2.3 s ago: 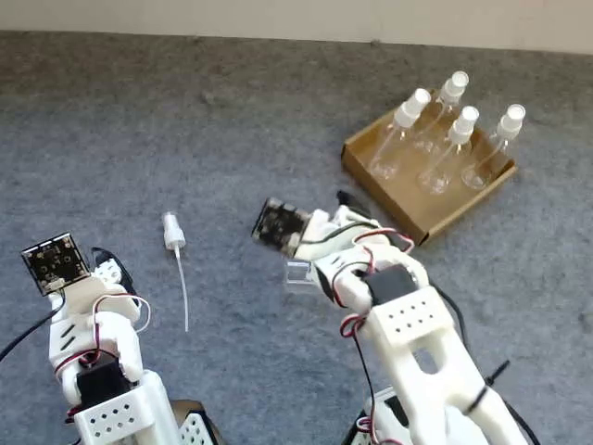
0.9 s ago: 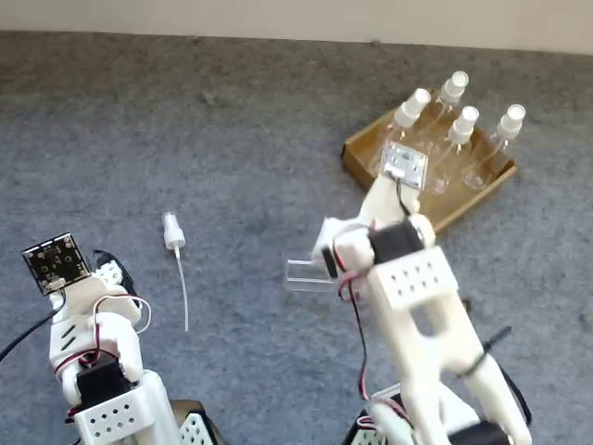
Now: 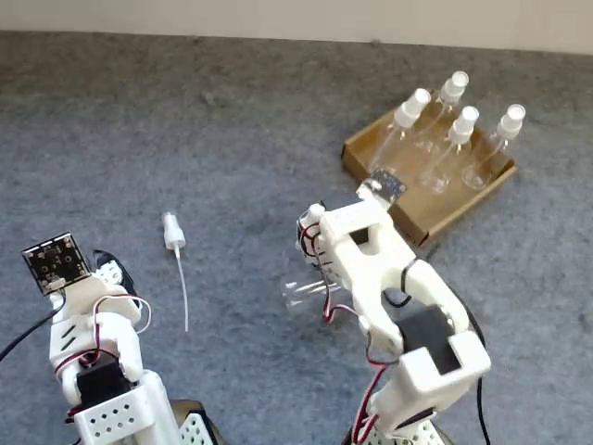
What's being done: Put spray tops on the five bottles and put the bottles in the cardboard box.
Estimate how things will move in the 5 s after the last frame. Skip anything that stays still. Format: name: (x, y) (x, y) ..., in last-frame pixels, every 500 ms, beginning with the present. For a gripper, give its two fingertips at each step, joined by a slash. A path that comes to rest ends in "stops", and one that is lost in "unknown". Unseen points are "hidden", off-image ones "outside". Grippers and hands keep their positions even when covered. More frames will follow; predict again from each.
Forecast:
clear plastic bottle: (322, 285) (329, 284) (332, 283) (335, 282) (335, 282) (335, 282) (335, 282) (334, 283) (325, 276) (304, 257) (311, 244)
right gripper: (324, 263)/(351, 298) (318, 266)/(359, 291) (310, 279)/(360, 275) (314, 288)/(352, 260) (314, 289)/(353, 262) (314, 289)/(354, 264) (315, 289)/(353, 264) (314, 291)/(351, 267) (303, 279)/(340, 255) (284, 269)/(322, 238) (294, 260)/(335, 227)

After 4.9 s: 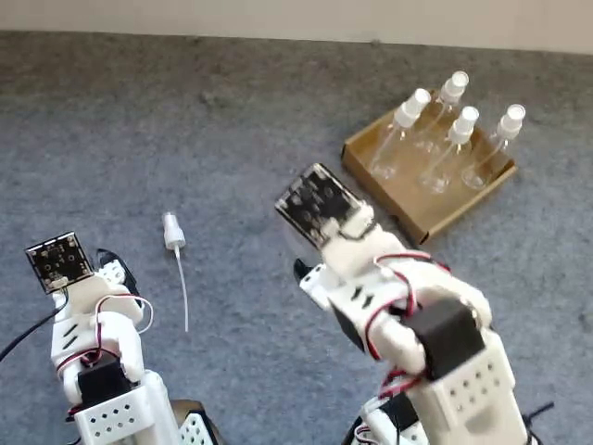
clear plastic bottle: (311, 245) (310, 240) (326, 240) (324, 245) (317, 245) (316, 241) (314, 236) stops
white spray top with tube: (177, 254) (177, 254) (177, 254) (177, 254) (177, 254) (177, 254) (177, 254) (176, 254) (178, 248) (200, 206) (223, 137)
left gripper: (85, 255)/(98, 249) (86, 256)/(99, 250) (115, 270)/(128, 268) (105, 270)/(124, 272) (104, 259)/(129, 263) (127, 248)/(156, 252) (149, 236)/(183, 241) (158, 236)/(187, 240) (169, 228)/(189, 231) (192, 183)/(215, 186) (211, 123)/(243, 124)
right gripper: (296, 261)/(337, 229) (284, 252)/(325, 218) (299, 244)/(344, 219) (296, 244)/(340, 220) (289, 243)/(332, 218) (287, 238)/(331, 213) (286, 232)/(330, 208) stops

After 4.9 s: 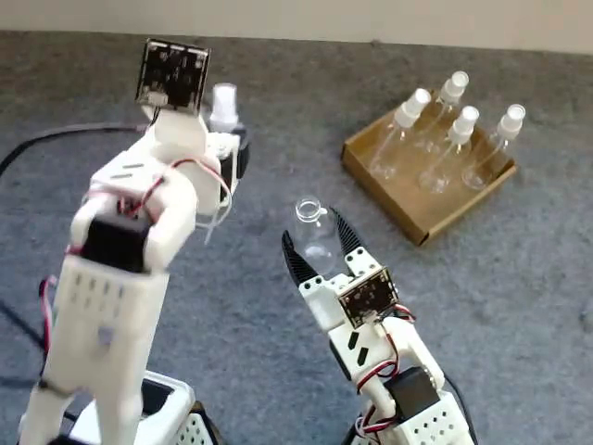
clear plastic bottle: (314, 235) (314, 237) (314, 239) (314, 240) (314, 240) (314, 240) (316, 241) (318, 241) (326, 237) (333, 233) (336, 229)
white spray top with tube: (221, 141) (233, 122) (245, 104) (259, 106) (273, 126) (287, 158) (300, 181) (313, 204) (318, 202) (322, 201) (328, 197)
left gripper: (211, 126)/(241, 127) (210, 111)/(252, 110) (210, 97)/(264, 94) (219, 99)/(278, 95) (235, 115)/(293, 112) (254, 141)/(302, 144) (273, 168)/(330, 180) (293, 196)/(359, 217) (278, 199)/(344, 218) (263, 203)/(329, 219) (267, 218)/(322, 232)
right gripper: (285, 231)/(330, 207) (286, 233)/(330, 209) (286, 235)/(330, 211) (286, 235)/(330, 211) (286, 235)/(330, 211) (286, 235)/(330, 211) (289, 235)/(333, 211) (291, 235)/(335, 210) (297, 231)/(341, 205) (303, 227)/(347, 199) (305, 222)/(352, 197)

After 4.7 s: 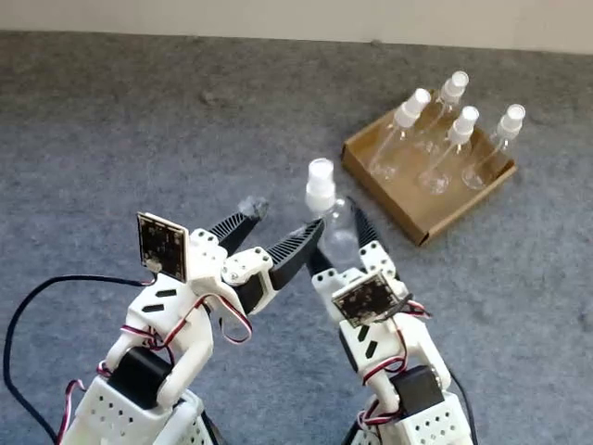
clear plastic bottle: (336, 232) (336, 228) (336, 224) (333, 221) (322, 222) (322, 222) (352, 221) (406, 214) (424, 199) (435, 191) (433, 195)
white spray top with tube: (324, 200) (330, 196) (336, 191) (339, 191) (335, 212) (337, 219) (362, 212) (418, 201) (441, 179) (453, 167) (449, 172)
left gripper: (258, 205)/(323, 220) (273, 227)/(321, 241) (289, 249)/(319, 261) (300, 263)/(315, 275) (290, 247)/(307, 259) (285, 242)/(304, 252) (277, 244)/(296, 246) (253, 232)/(272, 232) stops
right gripper: (305, 225)/(349, 197) (306, 219)/(354, 197) (306, 213)/(358, 197) (305, 210)/(358, 196) (295, 214)/(341, 193) (295, 216)/(339, 194) (324, 214)/(377, 200) (382, 199)/(434, 196) (405, 181)/(452, 184) (417, 173)/(462, 178) (414, 178)/(458, 182)

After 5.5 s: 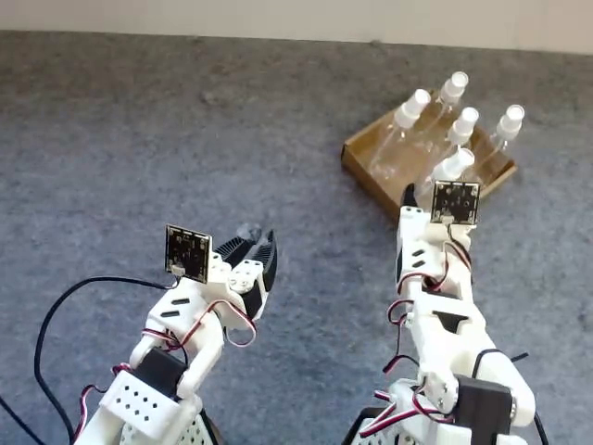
left gripper: (252, 231)/(271, 230) (252, 231)/(271, 230) (252, 231)/(271, 230) (252, 231)/(271, 230) (252, 231)/(271, 230) (243, 228)/(262, 227) (228, 223)/(246, 221) (205, 216)/(223, 212) (151, 195)/(169, 189) (159, 193)/(178, 189) (180, 217)/(198, 214)
right gripper: (411, 184)/(456, 186) (411, 184)/(455, 187) (413, 186)/(457, 187) (415, 186)/(465, 186) (417, 187)/(471, 186) (424, 190)/(468, 189) (434, 193)/(462, 193) (438, 201)/(453, 201) (417, 226)/(431, 224) (395, 248)/(408, 246) (379, 286)/(391, 284)

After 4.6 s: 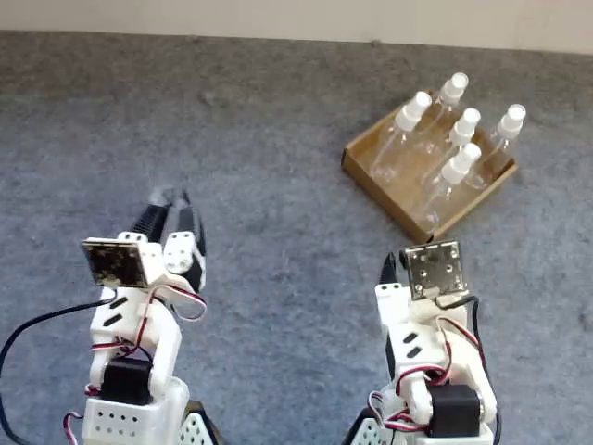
left gripper: (164, 194)/(183, 190) (184, 223)/(202, 220) (187, 281)/(201, 281) (177, 311)/(191, 312) (170, 311)/(185, 312) stops
right gripper: (391, 252)/(403, 250) (376, 294)/(388, 292) (376, 307)/(388, 305) (376, 314)/(388, 312) stops

